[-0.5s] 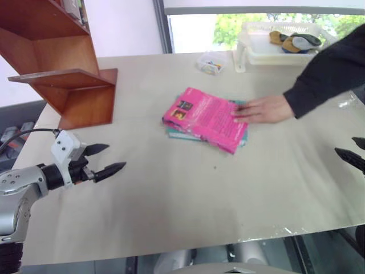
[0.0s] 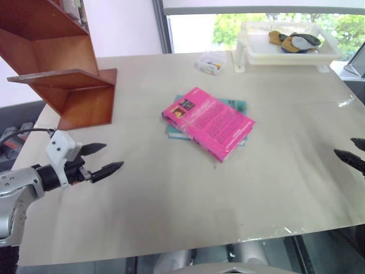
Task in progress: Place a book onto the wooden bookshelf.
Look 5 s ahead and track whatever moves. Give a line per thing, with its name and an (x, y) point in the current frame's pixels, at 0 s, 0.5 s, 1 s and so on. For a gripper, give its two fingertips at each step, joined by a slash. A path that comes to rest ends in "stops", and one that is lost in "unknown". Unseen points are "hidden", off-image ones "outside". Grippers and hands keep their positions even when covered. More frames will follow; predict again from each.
pink book: (208, 122) (208, 122) (207, 122) (205, 121) (202, 121) (187, 127) (181, 131) (178, 133) (181, 134) (183, 132) (185, 132)
teal book: (207, 120) (206, 120) (205, 120) (204, 119) (201, 118) (186, 124) (182, 127) (180, 130) (183, 130) (185, 128) (186, 128)
left gripper: (107, 144)/(124, 162) (106, 144)/(124, 161) (106, 143)/(123, 161) (106, 139)/(123, 158) (100, 143)/(119, 161) (100, 144)/(119, 162) (110, 151)/(127, 165) (123, 161)/(139, 170) (156, 148)/(156, 152) (173, 138)/(169, 150) (179, 145)/(175, 154)
right gripper: (333, 150)/(350, 139) (316, 136)/(333, 125) (300, 122)/(315, 111) (256, 104)/(268, 101) (235, 106)/(238, 105) (229, 119)/(229, 112) (248, 133)/(249, 121) (274, 147)/(277, 127) (288, 157)/(292, 127) (297, 163)/(301, 132) (297, 167)/(301, 135)

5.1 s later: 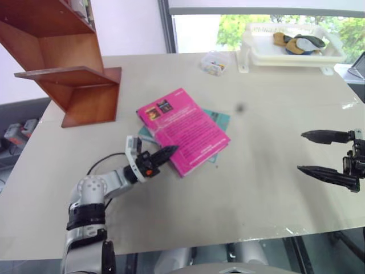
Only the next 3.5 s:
pink book: (183, 130) (170, 84) (156, 38) (125, 15) (90, 24) (51, 51) (61, 57) (67, 57)
left gripper: (179, 146)/(175, 154) (157, 108)/(151, 110) (135, 69)/(127, 67) (94, 27)/(88, 23) (60, 32)/(56, 27) (27, 56)/(25, 48) (44, 68)/(28, 41) (59, 72)/(33, 32)
right gripper: (297, 167)/(301, 135) (295, 156)/(299, 126) (293, 146)/(297, 117) (306, 122)/(303, 90) (319, 109)/(309, 77) (318, 106)/(309, 75) (318, 108)/(309, 79) (318, 110)/(310, 81)

